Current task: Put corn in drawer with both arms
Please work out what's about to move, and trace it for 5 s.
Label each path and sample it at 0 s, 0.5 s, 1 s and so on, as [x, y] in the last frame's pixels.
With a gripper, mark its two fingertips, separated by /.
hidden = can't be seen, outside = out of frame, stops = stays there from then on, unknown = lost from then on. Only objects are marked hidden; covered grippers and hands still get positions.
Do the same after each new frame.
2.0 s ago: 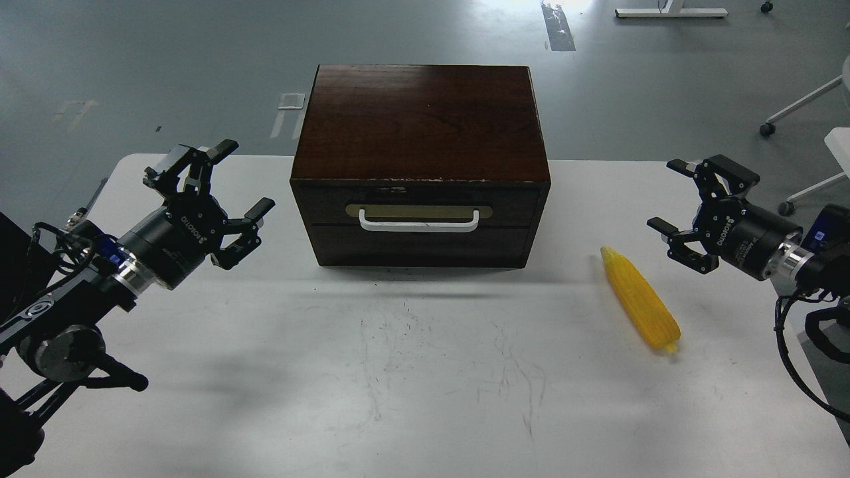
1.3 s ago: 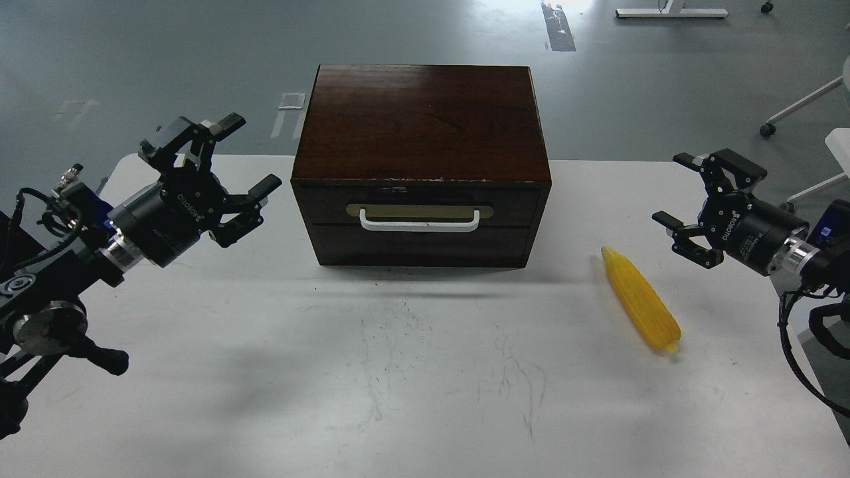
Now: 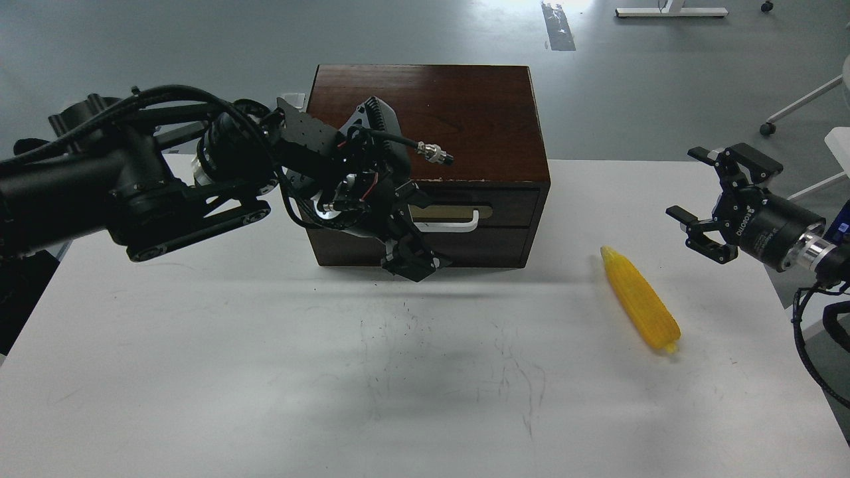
wooden drawer with white handle: [420, 185] [420, 185] [420, 185] [420, 185] [421, 191] [422, 211] [422, 222] stops
robot's left gripper: [451, 261]/[435, 205] [435, 269]/[419, 216] [431, 269]/[414, 216] [427, 275]/[411, 222] [435, 294]/[421, 240] [433, 335]/[426, 276] [431, 350]/[426, 288] [419, 332]/[421, 268] [444, 333]/[446, 262] [419, 152]/[399, 163] [209, 57]/[247, 116]
robot's right gripper: [693, 152]/[670, 206] [696, 153]/[674, 207] [697, 154]/[674, 208] [701, 153]/[678, 207] [703, 152]/[680, 207] [703, 152]/[680, 207] [703, 152]/[681, 207] [703, 152]/[680, 206] [711, 151]/[688, 206] [716, 151]/[693, 206] [701, 166]/[695, 217]

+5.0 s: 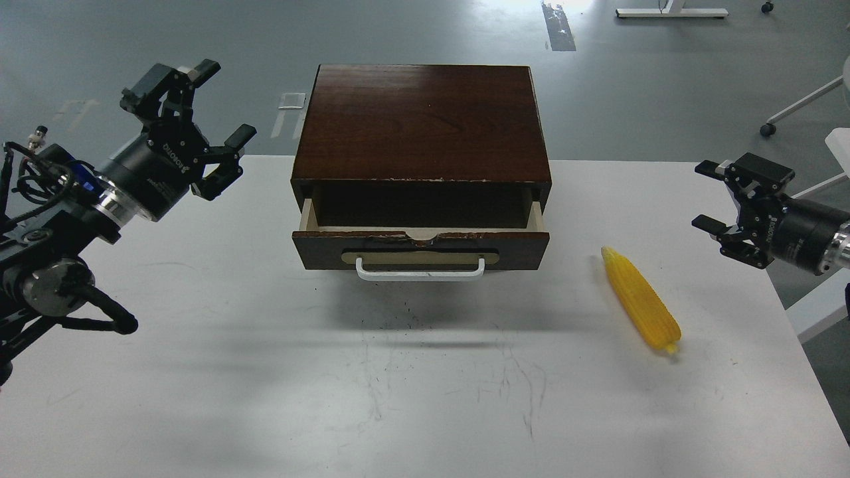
yellow corn cob: [641, 300] [641, 300] [641, 300] [640, 297] [635, 241] [515, 105] [413, 172] [409, 191] [409, 195] [419, 220] [421, 219]
robot's left gripper: [207, 58]/[245, 118] [201, 97]/[244, 149] [202, 95]/[245, 148] [205, 96]/[246, 149] [199, 89]/[242, 143] [193, 84]/[236, 138] [183, 81]/[227, 136] stops
robot's right gripper: [701, 166]/[695, 217] [667, 244]/[704, 252] [629, 283]/[666, 283] [636, 304]/[639, 303] [640, 218]/[641, 218] [519, 114]/[519, 113] [427, 184]/[427, 183] [427, 206]/[429, 186] [426, 216]/[429, 184] [425, 225]/[429, 178] [401, 124]/[438, 85]

